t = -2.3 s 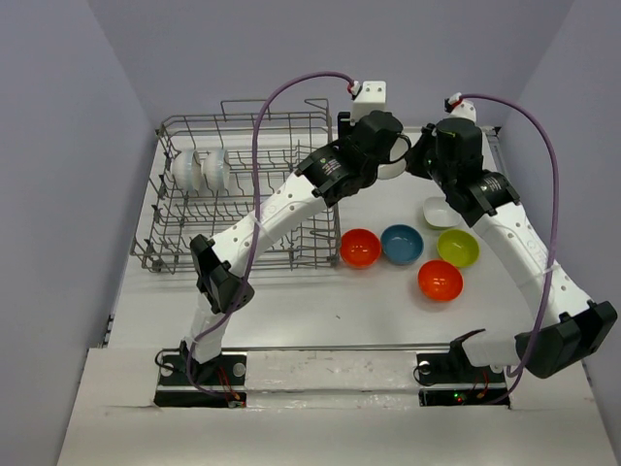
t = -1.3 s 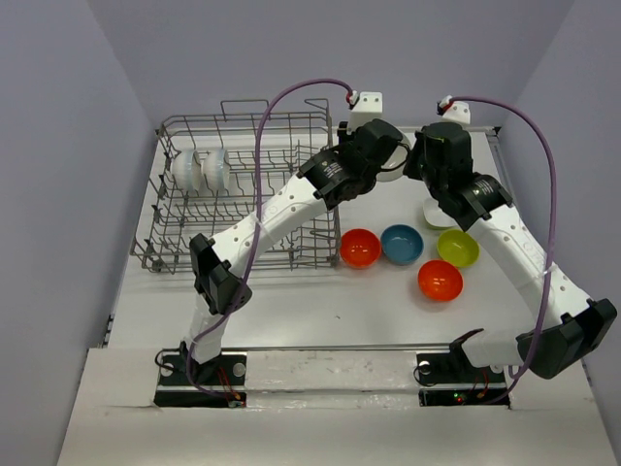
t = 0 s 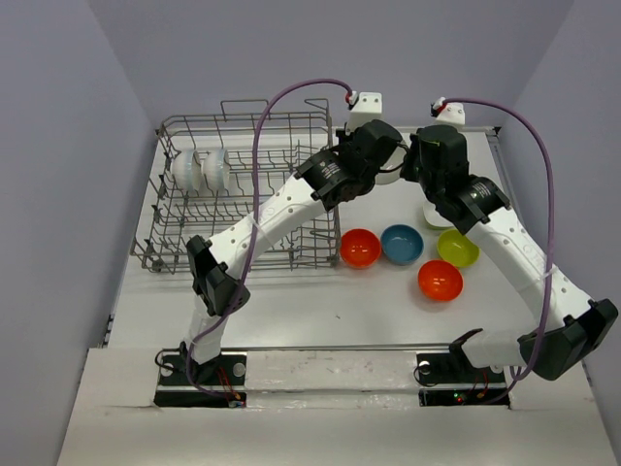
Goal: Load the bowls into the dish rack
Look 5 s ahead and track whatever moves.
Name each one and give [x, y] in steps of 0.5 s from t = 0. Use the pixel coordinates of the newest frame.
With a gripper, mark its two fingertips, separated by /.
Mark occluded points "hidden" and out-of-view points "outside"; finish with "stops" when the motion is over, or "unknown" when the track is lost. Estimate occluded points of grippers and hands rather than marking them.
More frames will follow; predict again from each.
white round bowl: [386, 160] [378, 153] [370, 146] [326, 123] [284, 102] hidden [231, 128] [230, 141] [229, 148] [228, 148] [232, 152]
robot's left gripper: [355, 153]/[356, 153] [349, 158]/[349, 158] [342, 149]/[343, 149] [300, 125]/[301, 125] [232, 108]/[233, 108] [228, 120]/[229, 120] [214, 123]/[215, 123] [222, 136]/[223, 136] [219, 137]/[220, 137] [219, 138]/[220, 138] [228, 139]/[228, 139]
robot's right gripper: [405, 155]/[405, 155] [395, 148]/[404, 149] [399, 143]/[413, 146] [395, 142]/[412, 146] [365, 146]/[381, 148] [336, 157]/[351, 157] [323, 180]/[338, 180] [331, 188]/[345, 188] [330, 193]/[339, 193] [333, 195]/[333, 195] [333, 194]/[333, 194]

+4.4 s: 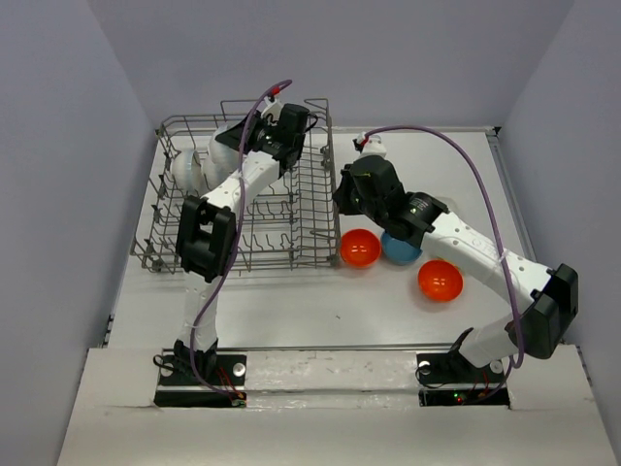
white round bowl: [227, 148] [231, 151] [233, 154] [233, 156] [234, 159] stops
robot's left gripper: [219, 139]/[219, 139] [227, 138]/[227, 138] [228, 142]/[228, 142] [227, 141]/[228, 141] [230, 147]/[231, 148] [231, 148]/[232, 148] [234, 146]/[234, 146] [235, 144]/[235, 145] [235, 143]/[235, 144] [235, 143]/[236, 143] [241, 144]/[242, 145]

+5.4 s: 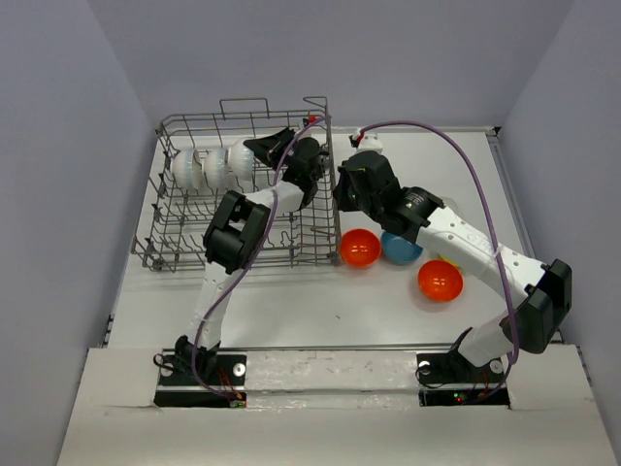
robot's left gripper: [245, 145]/[245, 145] [244, 144]/[245, 145] [241, 143]/[241, 143] [237, 141]/[237, 141] [237, 142]/[237, 142] [245, 147]/[245, 147] [247, 152]/[247, 152] [248, 153]/[248, 153] [248, 153]/[249, 156] [248, 153]/[251, 164] [247, 152]/[252, 164]

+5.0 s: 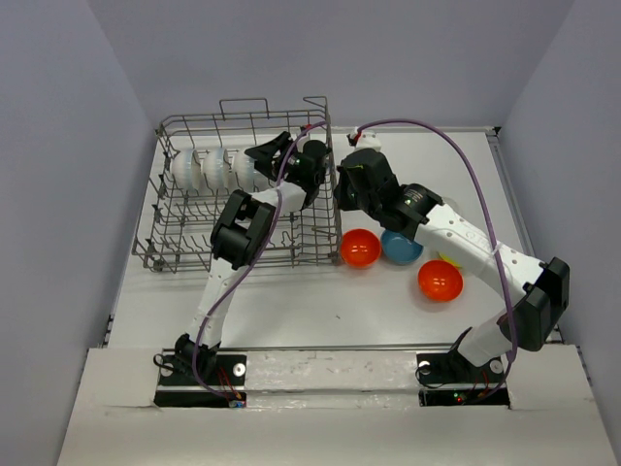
robot's left gripper: [247, 152]/[252, 164] [253, 138]/[263, 148] [262, 148]/[274, 158] [261, 141]/[277, 150] [251, 130]/[272, 135] [228, 149]/[253, 149] [207, 177]/[233, 174] [210, 200]/[235, 197] [204, 204]/[230, 200] stops
robot's right gripper: [335, 191]/[335, 191] [335, 190]/[335, 190] [336, 190]/[336, 190] [336, 189]/[336, 189] [337, 188]/[337, 188] [335, 187]/[342, 187] [329, 174]/[353, 174] [393, 166]/[422, 173] [403, 207]/[423, 212] [400, 229]/[415, 232] [411, 233]/[426, 237]

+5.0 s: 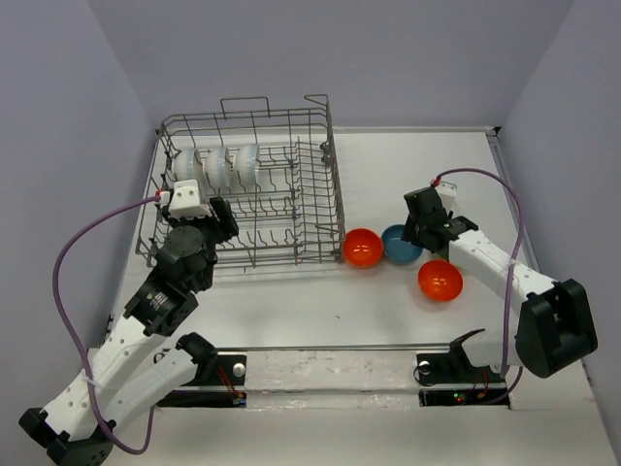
robot's right gripper: [411, 233]/[426, 237] [427, 232]/[441, 239] [414, 239]/[421, 242] [414, 238]/[422, 240] [402, 240]/[408, 242] [389, 239]/[396, 241] [384, 242]/[391, 244] [378, 244]/[385, 245] [376, 246]/[383, 248] stops

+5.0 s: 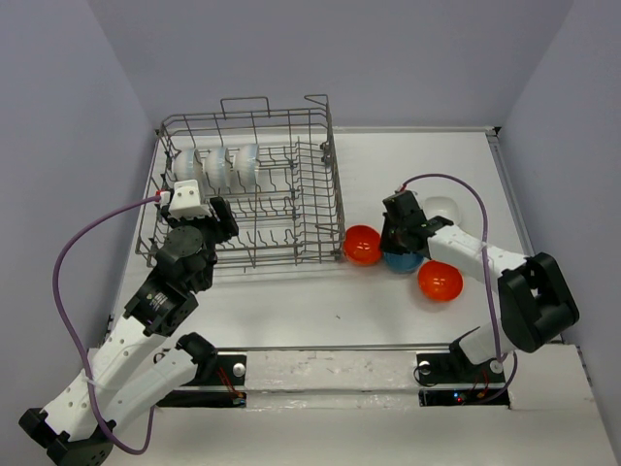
orange bowl: [362, 245] [364, 245] [367, 235] [362, 222] stops
robot's right gripper: [380, 247]/[380, 247] [383, 245]/[383, 245] [385, 235]/[385, 235] [380, 223]/[381, 223] [384, 213]/[394, 216] [415, 235]/[425, 238] [426, 249]/[436, 253] [421, 251]/[430, 254] [420, 253]/[425, 255] [422, 256]/[422, 256] [427, 249]/[427, 249]

